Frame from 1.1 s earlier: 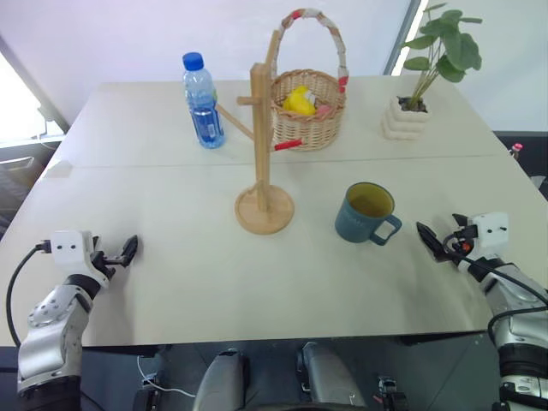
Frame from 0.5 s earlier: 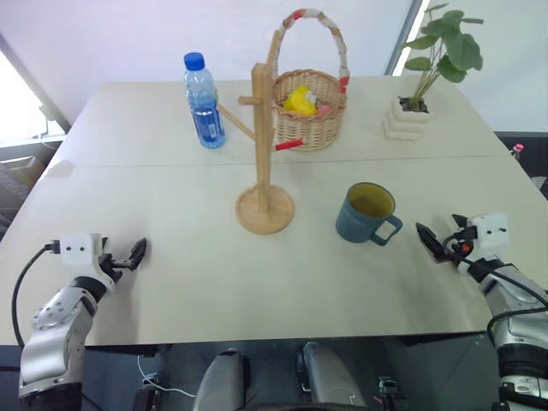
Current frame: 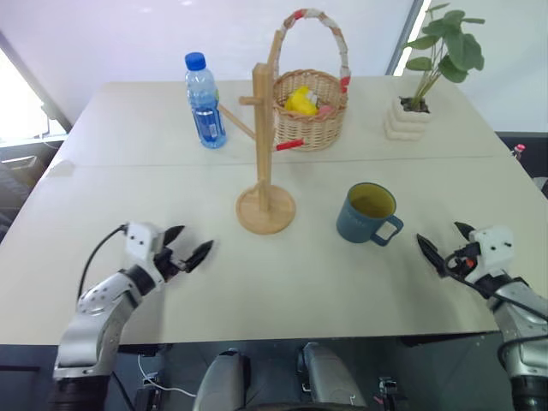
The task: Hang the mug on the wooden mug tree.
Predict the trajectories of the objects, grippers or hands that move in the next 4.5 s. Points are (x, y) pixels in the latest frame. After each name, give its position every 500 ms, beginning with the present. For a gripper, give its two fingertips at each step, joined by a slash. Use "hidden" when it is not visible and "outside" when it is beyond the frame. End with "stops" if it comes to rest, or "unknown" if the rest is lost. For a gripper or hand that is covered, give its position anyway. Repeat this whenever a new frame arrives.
blue mug with yellow interior: (366, 213) (366, 213) (366, 213) (369, 214) (338, 240) (306, 186) (300, 176) (289, 178) stops
left gripper: (185, 225)/(214, 240) (272, 245)/(289, 281) (278, 241)/(296, 279) (277, 243)/(295, 281) (261, 233)/(282, 266) (236, 211)/(259, 241) (228, 205)/(250, 236) (228, 196)/(251, 229) (217, 187)/(243, 216) (164, 190)/(196, 202)
right gripper: (417, 234)/(454, 222) (376, 246)/(413, 234) (384, 229)/(423, 226) (385, 225)/(400, 223) (360, 224)/(365, 218) (324, 157)/(326, 148) (312, 146)/(313, 139) (296, 149)/(298, 138) (304, 152)/(312, 126) (369, 170)/(390, 151)

